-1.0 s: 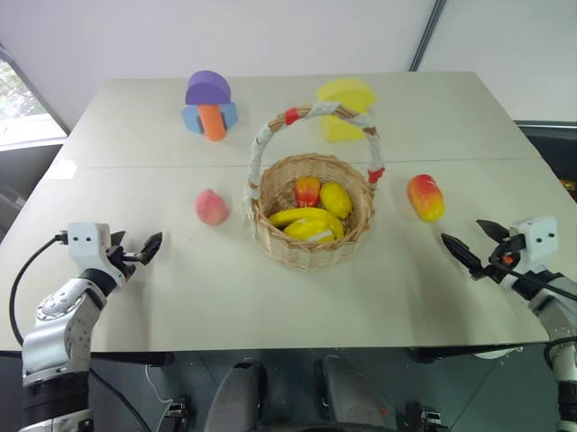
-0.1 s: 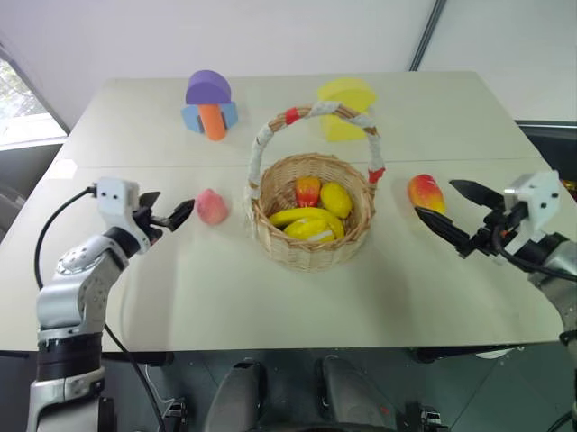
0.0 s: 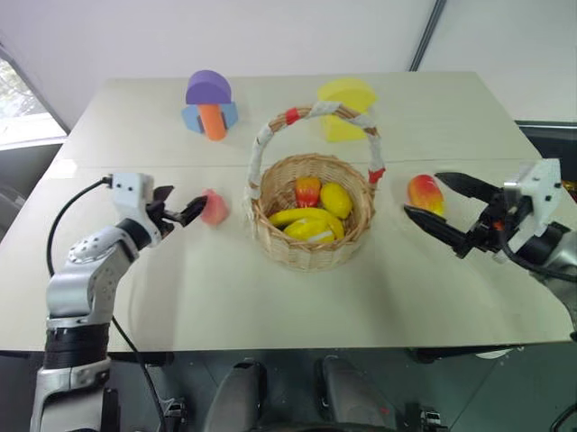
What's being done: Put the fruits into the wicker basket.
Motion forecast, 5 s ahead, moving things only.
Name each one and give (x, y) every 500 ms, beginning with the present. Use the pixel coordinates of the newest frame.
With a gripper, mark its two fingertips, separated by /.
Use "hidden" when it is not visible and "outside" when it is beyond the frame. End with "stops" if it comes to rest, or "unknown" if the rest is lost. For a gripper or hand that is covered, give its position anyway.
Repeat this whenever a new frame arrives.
pink peach: (211, 207) (211, 207) (228, 203) (267, 194) (307, 185) (284, 192) (284, 192) (284, 192) (287, 192) (291, 190) (294, 184)
red and yellow mango: (426, 198) (426, 198) (426, 198) (426, 198) (426, 198) (426, 198) (427, 194) (428, 198) (338, 198) (337, 208) (335, 201)
wicker basket: (312, 198) (312, 198) (312, 198) (312, 198) (312, 198) (312, 198) (312, 198) (312, 198) (314, 198) (319, 196) (320, 189)
yellow starfruit: (308, 231) (308, 231) (308, 231) (308, 231) (308, 231) (308, 231) (308, 231) (308, 231) (309, 232) (309, 229) (305, 218)
left gripper: (208, 195)/(174, 186) (226, 206)/(194, 195) (247, 209)/(222, 196) (289, 213)/(265, 189) (332, 217)/(308, 183) (325, 247)/(303, 207) (325, 250)/(303, 210) (270, 233)/(253, 198) (273, 233)/(253, 199) (279, 236)/(257, 200) (281, 235)/(259, 199)
right gripper: (403, 206)/(435, 175) (349, 239)/(371, 193) (337, 244)/(358, 196) (362, 224)/(389, 184) (387, 203)/(420, 173) (415, 192)/(441, 183) (417, 200)/(438, 187) (415, 214)/(442, 190) (327, 216)/(351, 182) (331, 216)/(349, 180) (355, 191)/(366, 175)

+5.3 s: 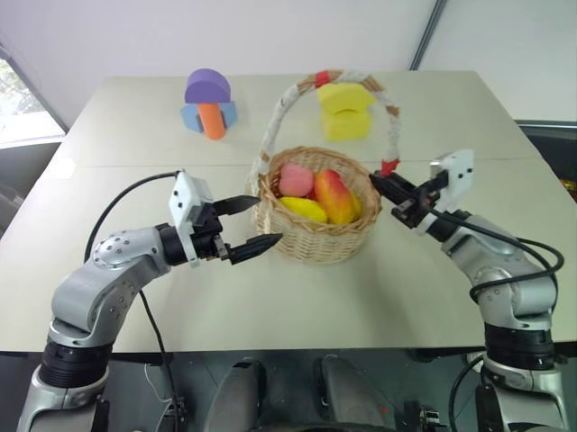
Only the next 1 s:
pink peach: (296, 181) (382, 159) (441, 151)
red and yellow mango: (334, 197) (415, 177) (469, 171)
wicker basket: (321, 185) (408, 163) (464, 157)
yellow lemon: (347, 203) (430, 186) (485, 181)
small red apple: (316, 190) (401, 173) (457, 168)
yellow starfruit: (303, 212) (380, 183) (432, 172)
right gripper: (370, 175)/(376, 172) (451, 162)/(456, 158) (504, 160)/(508, 157)

